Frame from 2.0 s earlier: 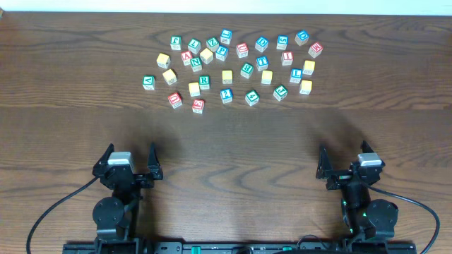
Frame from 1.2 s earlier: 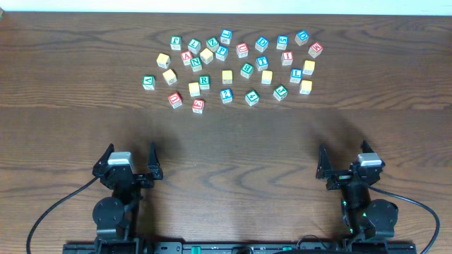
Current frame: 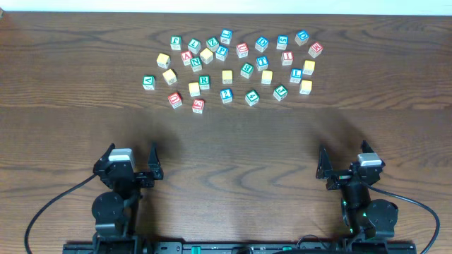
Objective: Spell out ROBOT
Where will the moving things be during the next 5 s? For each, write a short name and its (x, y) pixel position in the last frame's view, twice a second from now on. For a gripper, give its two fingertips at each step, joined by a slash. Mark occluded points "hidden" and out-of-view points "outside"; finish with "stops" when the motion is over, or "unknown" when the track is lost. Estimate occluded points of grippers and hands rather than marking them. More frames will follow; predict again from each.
robot's left gripper: (115, 144)/(152, 143) (111, 138)/(150, 137) (109, 108)/(149, 108) (107, 57)/(148, 56) (120, 43)/(158, 43) (166, 33)/(195, 35) (192, 58)/(210, 58) (192, 70)/(210, 70) (193, 75)/(210, 75) (195, 69)/(211, 70) (196, 78)/(207, 78)

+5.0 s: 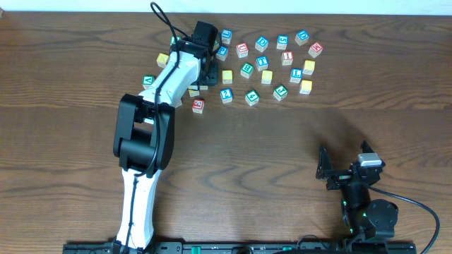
green R block: (204, 82) (195, 88) (185, 95) (180, 107) (190, 134) hidden (196, 144) stops
robot's left gripper: (196, 78)/(207, 78) (201, 81)/(209, 82) (188, 63)/(197, 63) (173, 104)/(183, 103) (187, 137)/(196, 135) (193, 141)/(201, 141) (190, 142)/(204, 142) (189, 130)/(207, 130) (204, 57)/(227, 58) (211, 66)/(231, 67) (216, 71)/(233, 72)

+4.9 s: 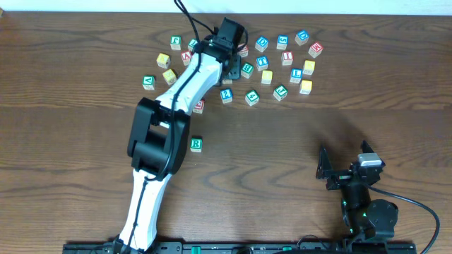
yellow O block: (227, 77) hidden hidden hidden hidden (210, 140) hidden hidden hidden (212, 140) (212, 140)
robot's left gripper: (215, 68)/(233, 70) (221, 70)/(231, 71) (221, 74)/(231, 75) (221, 73)/(228, 74) (200, 81)/(209, 81) (206, 134)/(214, 134) (205, 142)/(212, 143) (208, 137)/(215, 137) (206, 140)/(216, 139) (205, 138)/(218, 139) (222, 90)/(239, 93)

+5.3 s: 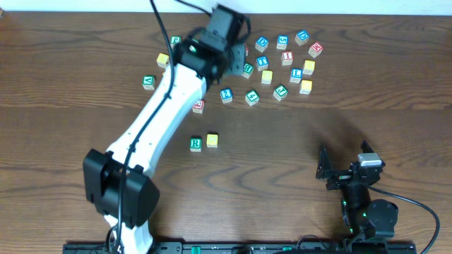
robot's left gripper: (220, 52)/(238, 54) (229, 50)/(245, 52) (247, 55)/(262, 59) (254, 58)/(268, 62) (250, 53)/(265, 57) (243, 47)/(257, 52) (240, 57)/(254, 62) (240, 57)/(254, 62) (237, 63)/(250, 68) (234, 62)/(246, 67) (235, 66)/(242, 69)

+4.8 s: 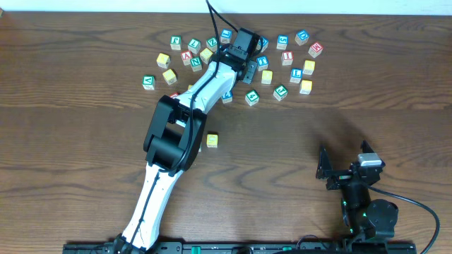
robot's left gripper: (236, 64)/(244, 68) (229, 51)/(238, 54) (224, 100)/(233, 101) (222, 134)/(231, 134) (223, 135)/(235, 135) (221, 128)/(237, 129) (228, 52)/(246, 53) (242, 53)/(259, 56) (254, 49)/(271, 52) (250, 59)/(266, 62) (256, 68)/(272, 72)

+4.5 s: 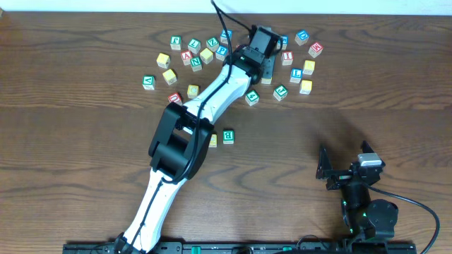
yellow O block: (266, 77) hidden hidden hidden hidden hidden hidden hidden hidden hidden (244, 135)
robot's left gripper: (250, 59)/(266, 62) (256, 68)/(272, 72) (256, 69)/(272, 74) (260, 70)/(275, 75) (262, 74)/(270, 76) (250, 63)/(259, 66) (243, 113)/(252, 115) (240, 125)/(248, 125) (239, 132)/(247, 131) (238, 134)/(252, 133) (247, 85)/(261, 86)

